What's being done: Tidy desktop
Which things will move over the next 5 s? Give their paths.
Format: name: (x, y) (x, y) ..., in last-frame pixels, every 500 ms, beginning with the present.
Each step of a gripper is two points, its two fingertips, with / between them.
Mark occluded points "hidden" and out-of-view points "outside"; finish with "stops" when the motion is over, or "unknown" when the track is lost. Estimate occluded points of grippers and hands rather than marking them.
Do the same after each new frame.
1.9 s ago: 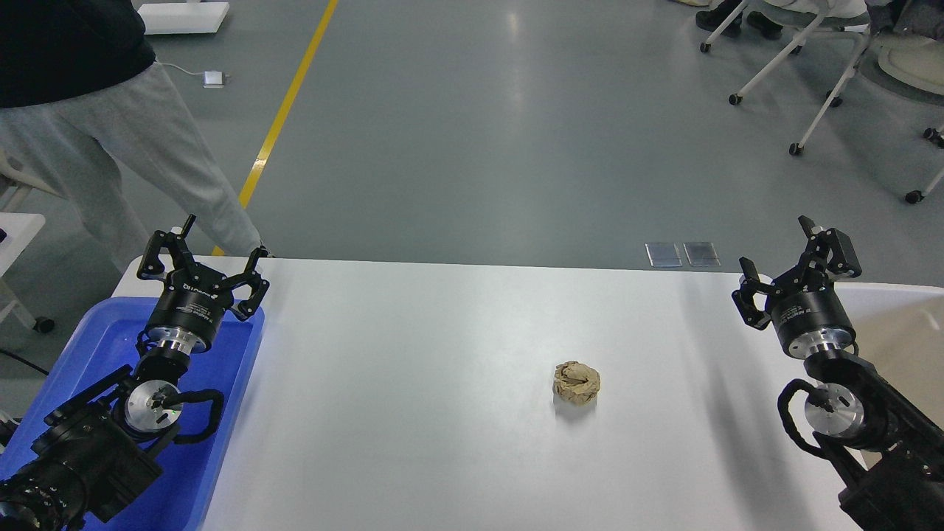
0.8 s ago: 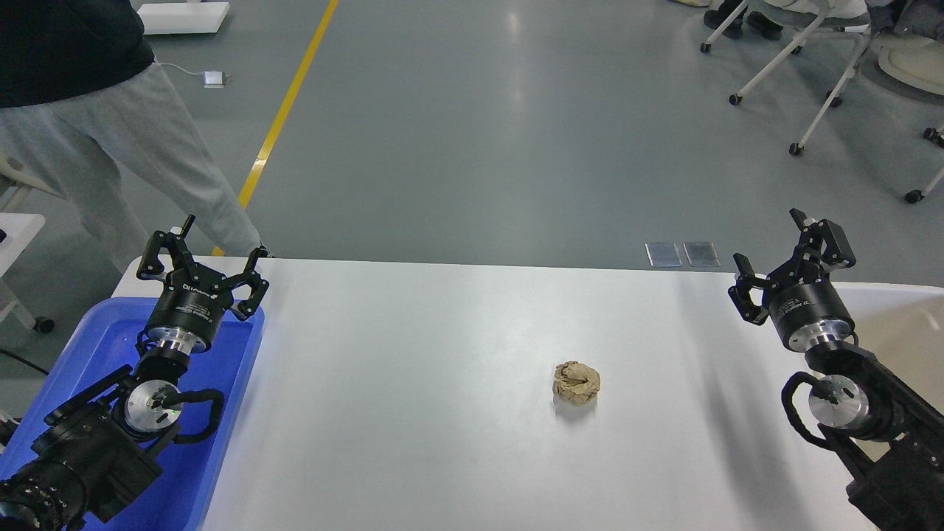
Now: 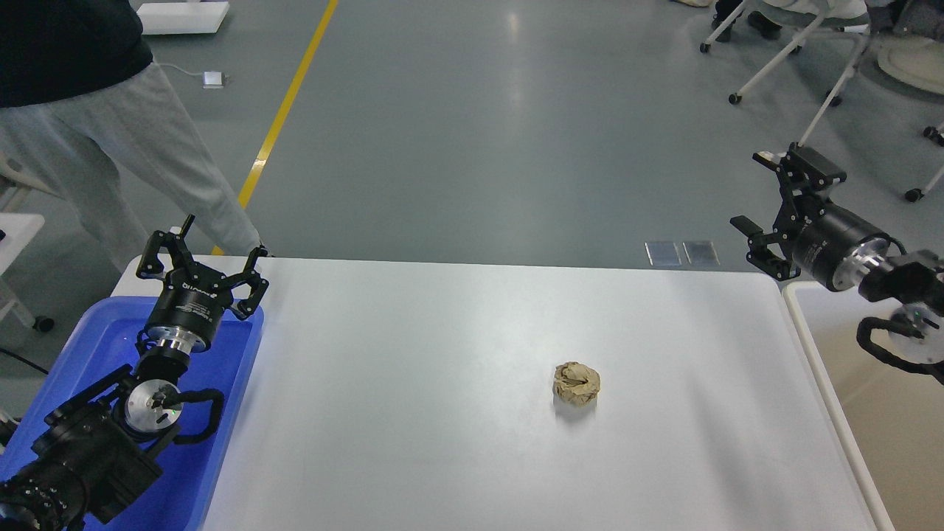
crumpled brown paper ball: (577, 382) (577, 382) (577, 382) (577, 382) (577, 382) (577, 382) (574, 381) (572, 379) (572, 379) (573, 378) (576, 344)
robot's right gripper: (760, 143)/(740, 202) (626, 178)/(656, 215) (549, 260)/(599, 267) (565, 350)/(615, 339) (546, 365)/(595, 352) (526, 367)/(575, 353) (525, 362)/(573, 348) (527, 367)/(575, 352) (530, 367)/(562, 355) (553, 360)/(553, 360) (548, 342)/(548, 342)

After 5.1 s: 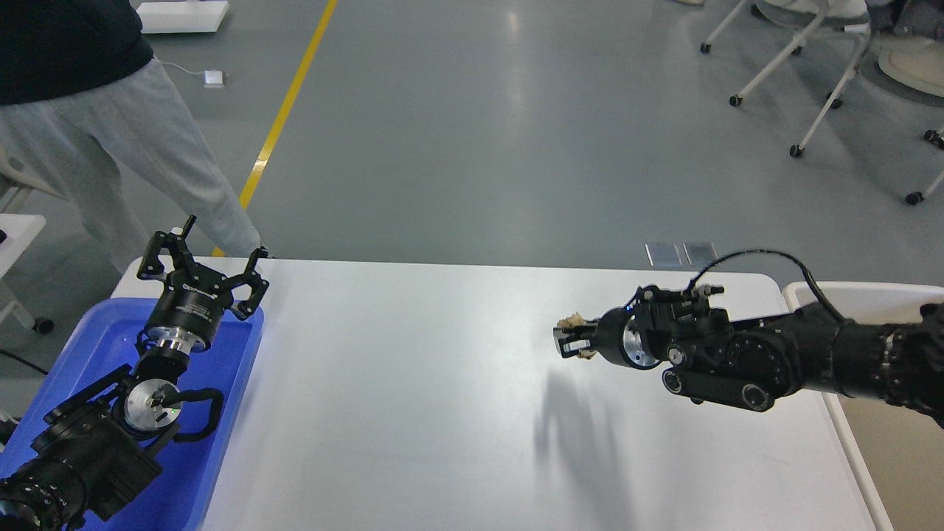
crumpled brown paper ball: (577, 335) (598, 261) (631, 199) (694, 199) (828, 229) (908, 304) (938, 380) (937, 409) hidden hidden hidden
robot's right gripper: (554, 324)/(554, 324) (573, 228)/(573, 228) (600, 181)/(600, 181) (703, 184)/(703, 184) (841, 218)/(841, 218) (904, 280)/(904, 280) outside outside outside outside (937, 297)/outside

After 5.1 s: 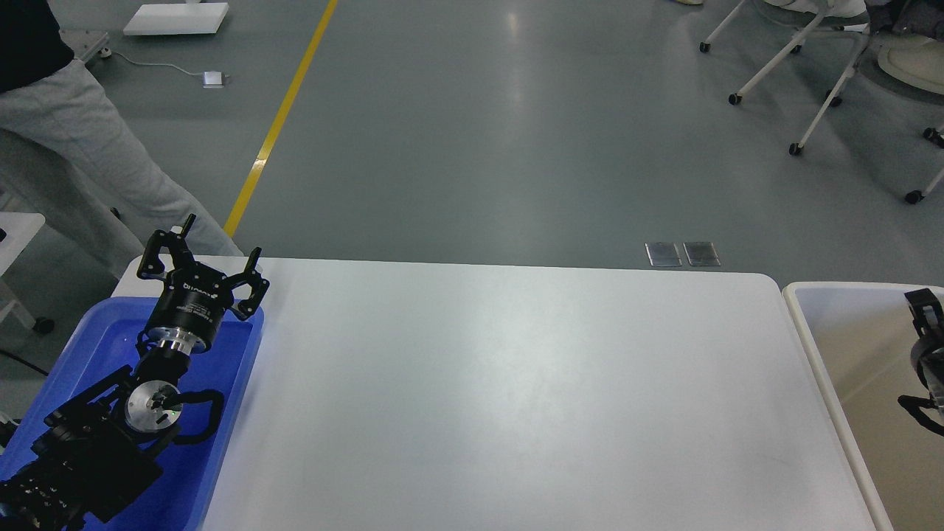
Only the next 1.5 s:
robot's right gripper: (933, 294)/outside (860, 239)/(837, 291) (798, 174)/(752, 220) (744, 176)/(698, 219)

